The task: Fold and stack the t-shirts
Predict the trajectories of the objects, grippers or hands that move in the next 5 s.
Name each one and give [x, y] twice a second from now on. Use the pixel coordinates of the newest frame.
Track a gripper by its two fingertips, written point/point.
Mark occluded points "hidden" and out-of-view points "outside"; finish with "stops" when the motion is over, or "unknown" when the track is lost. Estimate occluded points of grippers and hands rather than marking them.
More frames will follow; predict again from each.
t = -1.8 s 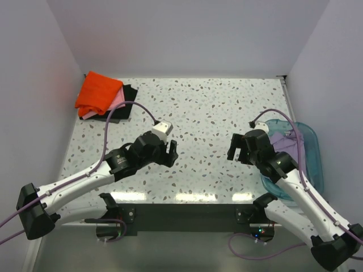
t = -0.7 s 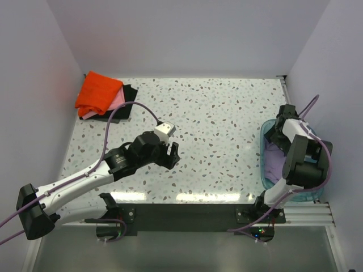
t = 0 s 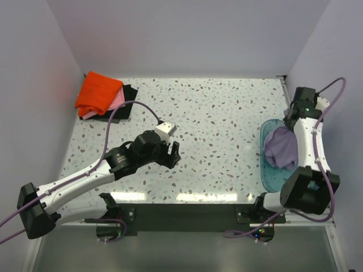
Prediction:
purple t-shirt: [283, 146] [229, 133] [182, 127] [182, 127] [182, 127] [182, 127] [181, 127] [185, 124] [194, 131] [195, 98] [188, 103]
robot's left gripper: [166, 150]/[180, 158] [150, 130]/[166, 133] [137, 128]/[155, 128] [152, 146]/[167, 145] [164, 137]/[175, 134] [167, 131]/[171, 130] [163, 126]/[163, 126] [127, 103]/[127, 103] [120, 101]/[120, 101] [126, 75]/[126, 75] [116, 75]/[116, 75]
robot's right gripper: [292, 127]/[292, 127] [272, 62]/[273, 62] [204, 115]/[218, 118] [190, 141]/[200, 141] [190, 138]/[198, 139] [189, 137]/[197, 139] [194, 139]/[194, 139] [224, 117]/[224, 117] [238, 108]/[238, 108] [247, 81]/[247, 81] [254, 80]/[254, 80]

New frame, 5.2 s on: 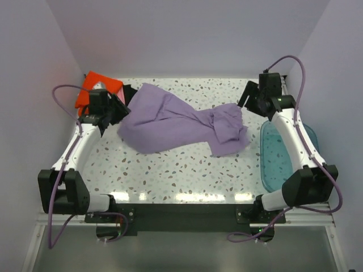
purple t-shirt: [180, 122] [181, 127] [181, 124] [180, 118] [189, 106] [189, 109] [191, 108] [183, 123] [183, 124] [182, 116] [182, 113]
robot's left gripper: [122, 116]/[130, 110] [123, 147]/[130, 141] [123, 155]/[131, 149] [123, 150]/[131, 144] [128, 141]/[137, 135] [160, 144]/[171, 140] [159, 135]/[159, 135] [124, 123]/[124, 123] [120, 132]/[120, 132] [119, 136]/[119, 136] [121, 136]/[121, 136]
robot's right gripper: [240, 104]/[253, 109] [227, 133]/[236, 135] [225, 145]/[234, 146] [228, 100]/[228, 100] [235, 108]/[235, 108] [233, 104]/[233, 104] [235, 103]/[235, 103] [245, 103]/[245, 103] [239, 90]/[239, 90] [238, 57]/[246, 60] [236, 111]/[248, 116]

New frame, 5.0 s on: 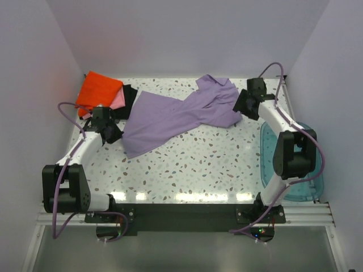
robot's left gripper: [121, 136]/[121, 136] [121, 136]/[121, 136] [116, 134]/[116, 134] [114, 126]/[119, 122] [109, 147]/[117, 140] [122, 157]/[130, 151] [125, 151]/[128, 149] [110, 140]/[110, 140] stops
robot's right gripper: [236, 111]/[248, 116] [221, 123]/[228, 127] [234, 120]/[234, 120] [226, 115]/[231, 117] [223, 119]/[235, 122] [225, 116]/[237, 120] [225, 116]/[237, 119] [226, 121]/[238, 124] [212, 134]/[224, 136] [209, 139]/[218, 140] [206, 147]/[206, 147]

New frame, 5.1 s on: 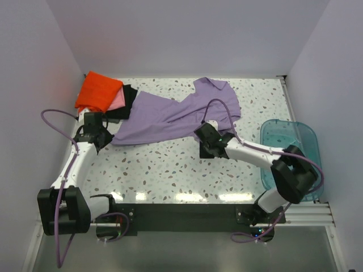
purple t-shirt: [181, 115] [181, 115] [181, 115] [181, 115] [182, 116] [184, 120] [187, 124] [187, 126] [187, 126] [186, 124] [183, 117]
robot's left gripper: [108, 139]/[108, 139] [109, 138]/[109, 138] [110, 137]/[110, 137] [111, 137]/[111, 137] [111, 137]/[111, 137] [112, 137]/[112, 137] [112, 137]/[112, 137] [113, 136]/[113, 136] [114, 136]/[114, 136] [115, 137]/[115, 137] [111, 129]/[111, 129]
robot's right gripper: [203, 155]/[203, 155] [191, 157]/[197, 156] [197, 145]/[205, 142] [199, 144]/[206, 141] [204, 143]/[204, 143] [192, 163]/[192, 163] [183, 156]/[184, 156] [213, 165]/[223, 166] [224, 163]/[233, 166] [225, 166]/[225, 166] [240, 119]/[240, 119]

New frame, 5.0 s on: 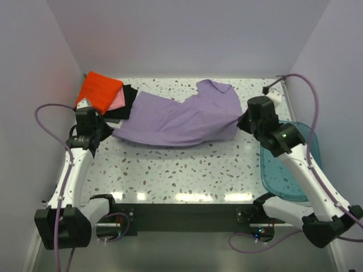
purple t-shirt: [183, 117] [195, 126] [188, 127] [188, 79] [195, 74] [193, 117] [192, 120] [192, 120] [192, 121] [191, 122] [189, 121]
robot's left gripper: [111, 129]/[111, 129] [77, 86]/[77, 86] [96, 60]/[96, 60] [112, 16]/[112, 16] [116, 64]/[116, 64] [123, 131]/[123, 131] [121, 139]/[121, 139] [121, 143]/[121, 143] [121, 145]/[121, 145] [118, 144]/[118, 144] [116, 148]/[116, 148]
robot's right gripper: [240, 119]/[240, 119] [293, 86]/[293, 86] [263, 59]/[263, 59] [258, 26]/[258, 26] [253, 74]/[253, 74] [243, 136]/[244, 136] [243, 141]/[256, 148] [238, 170]/[247, 174] [238, 178]/[243, 180] [243, 171]/[243, 171] [246, 164]/[246, 164]

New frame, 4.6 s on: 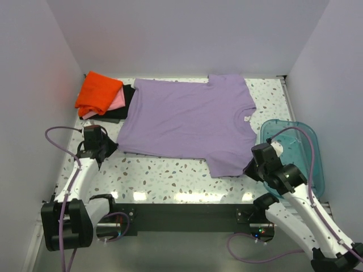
purple t-shirt: [190, 123] [188, 121] [189, 116] [190, 113] stops
robot's left gripper: [116, 146]/[116, 146] [117, 144]/[117, 144] [122, 123]/[122, 123] [124, 113]/[124, 113] [126, 112]/[126, 112] [126, 113]/[126, 113] [128, 113]/[129, 112] [124, 112]/[131, 106] [124, 127]/[130, 123] [125, 138]/[132, 133] [122, 137]/[128, 131]
robot's right gripper: [245, 170]/[245, 170] [242, 154]/[242, 154] [241, 125]/[241, 125] [243, 111]/[243, 111] [245, 109]/[245, 109] [246, 108]/[246, 108] [248, 107]/[248, 107] [239, 107]/[245, 109] [232, 116]/[241, 118] [221, 122]/[229, 124] [220, 123]/[229, 125]

